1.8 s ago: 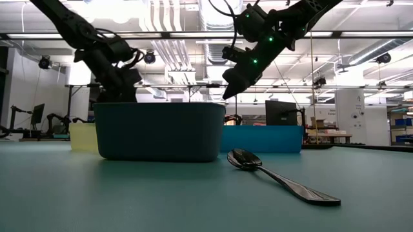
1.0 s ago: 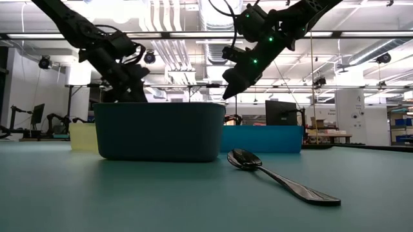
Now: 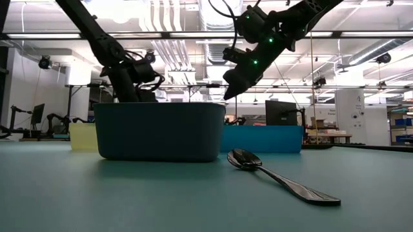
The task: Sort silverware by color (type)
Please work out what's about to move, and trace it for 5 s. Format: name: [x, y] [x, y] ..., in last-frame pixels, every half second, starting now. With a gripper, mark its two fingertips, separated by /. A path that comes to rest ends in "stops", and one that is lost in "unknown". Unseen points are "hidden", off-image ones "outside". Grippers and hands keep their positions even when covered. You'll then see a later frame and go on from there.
blue-handled spoon: hidden hidden hidden hidden hidden hidden [153, 71] [166, 36] [181, 34] [190, 34] [195, 32]
robot's left gripper: [142, 137]/[146, 136] [145, 137]/[148, 137] [143, 147]/[147, 148] [143, 148]/[145, 148] [144, 145]/[144, 145] [141, 122]/[141, 122] [152, 83]/[152, 83] [169, 34]/[169, 34] [183, 29]/[183, 29] [194, 31]/[194, 31] [198, 28]/[198, 28]
robot's right gripper: [225, 99]/[227, 97] [226, 100]/[228, 99] [226, 100]/[228, 99] [226, 101]/[228, 99] [226, 101]/[228, 99] [226, 101]/[228, 99] [219, 99]/[221, 98] [197, 47]/[195, 49] [202, 23]/[196, 29] [210, 4]/[199, 11] [204, 7]/[203, 8]

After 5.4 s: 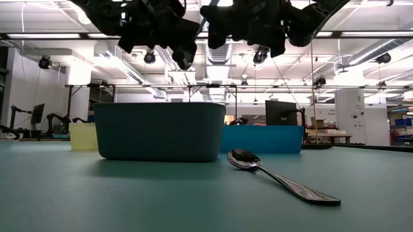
blue-handled spoon: [199, 32] [199, 54] [208, 54] [216, 55] [217, 55] [217, 56] [218, 56] [217, 56] [187, 66] [143, 80] hidden
robot's left gripper: [199, 29]/[198, 28] [192, 44]/[192, 41] [184, 46]/[185, 44] [206, 57]/[211, 58] [211, 60]/[215, 61] [214, 61]/[218, 62] [216, 63]/[217, 63] [217, 60]/[217, 60] [199, 67]/[199, 67] [135, 94]/[135, 94] [114, 116]/[114, 116]
robot's right gripper: [202, 9]/[202, 9] [200, 34]/[200, 34] [219, 46]/[219, 46] [222, 42]/[222, 42] [223, 45]/[223, 45] [223, 45]/[223, 45] [223, 46]/[223, 46] [223, 44]/[224, 46] [222, 48]/[227, 56] [227, 65]/[232, 70] [229, 67]/[234, 71]

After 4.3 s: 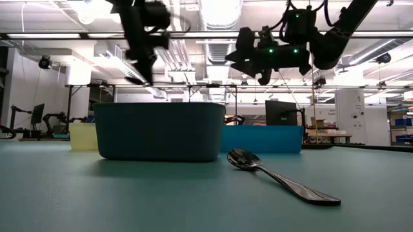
robot's left gripper: [153, 85]/[153, 85] [115, 110]/[115, 110] [121, 122]/[121, 122] [124, 135]/[124, 135] [123, 140]/[122, 140] [130, 122]/[129, 122] [158, 66]/[158, 65] [152, 37]/[151, 36] [143, 16]/[142, 13] [141, 13]/[139, 10] [139, 16]/[137, 13]
robot's right gripper: [225, 58]/[230, 65] [229, 67]/[234, 71] [229, 67]/[234, 71] [229, 67]/[234, 71] [229, 67]/[234, 72] [229, 67]/[233, 71] [219, 47]/[221, 53] [222, 33]/[225, 41] [225, 33]/[232, 43] [219, 69]/[231, 80] [255, 135]/[270, 140]

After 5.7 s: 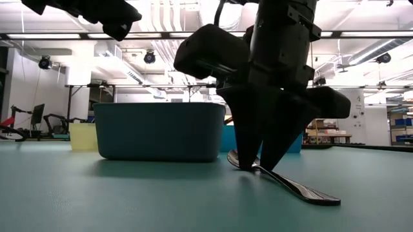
silver metal spoon: [283, 179] [291, 177] [299, 174] [307, 172] [307, 172] [307, 172] [307, 172] [307, 172] [298, 169] [292, 144] [270, 114]
robot's left gripper: [139, 17]/[137, 14] [139, 17]/[137, 14] [139, 17]/[137, 14] [145, 16]/[144, 14] [147, 6]/[146, 5] [149, 0]/outside outside outside outside outside outside
robot's right gripper: [252, 174]/[267, 176] [259, 183]/[268, 183] [268, 179]/[271, 179] [269, 126]/[270, 127] [259, 110]/[259, 111] [258, 148]/[258, 148] [264, 158]/[264, 157] [264, 176]/[264, 170] [269, 189]/[269, 188] [273, 161]/[273, 161] [243, 96]/[243, 96]

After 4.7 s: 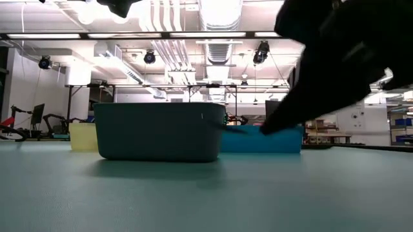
silver metal spoon: [292, 128] [256, 105] [221, 82] [191, 79] hidden hidden hidden hidden hidden hidden hidden
robot's left gripper: outside outside outside [147, 15]/[147, 16] [150, 26]/[150, 27] [153, 30]/[154, 30] [153, 29]/[153, 30] [152, 35]/[152, 35] [147, 51]/[148, 51] [149, 51]/[149, 51] [158, 64]/[158, 64]
robot's right gripper: [266, 134]/[266, 134] [226, 87]/[226, 87] [198, 69]/[198, 69] [180, 79]/[180, 79] [160, 98]/[160, 98] [154, 120]/[154, 120] [155, 121]/[156, 122] [165, 94]/[167, 97] [193, 97]/[193, 98] [197, 91]/[197, 92] [208, 93]/[208, 93]

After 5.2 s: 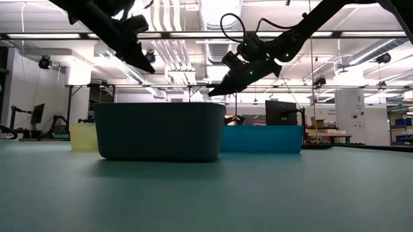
robot's left gripper: [154, 72]/[154, 72] [138, 83]/[138, 82] [134, 84]/[134, 82] [132, 87]/[133, 85] [130, 102]/[131, 101] [134, 128]/[135, 128] [116, 144]/[115, 144] [121, 144]/[121, 144] [118, 135]/[118, 135] [116, 139]/[116, 139] [112, 142]/[112, 142]
robot's right gripper: [209, 94]/[209, 94] [211, 96]/[211, 96] [213, 101]/[213, 100] stops

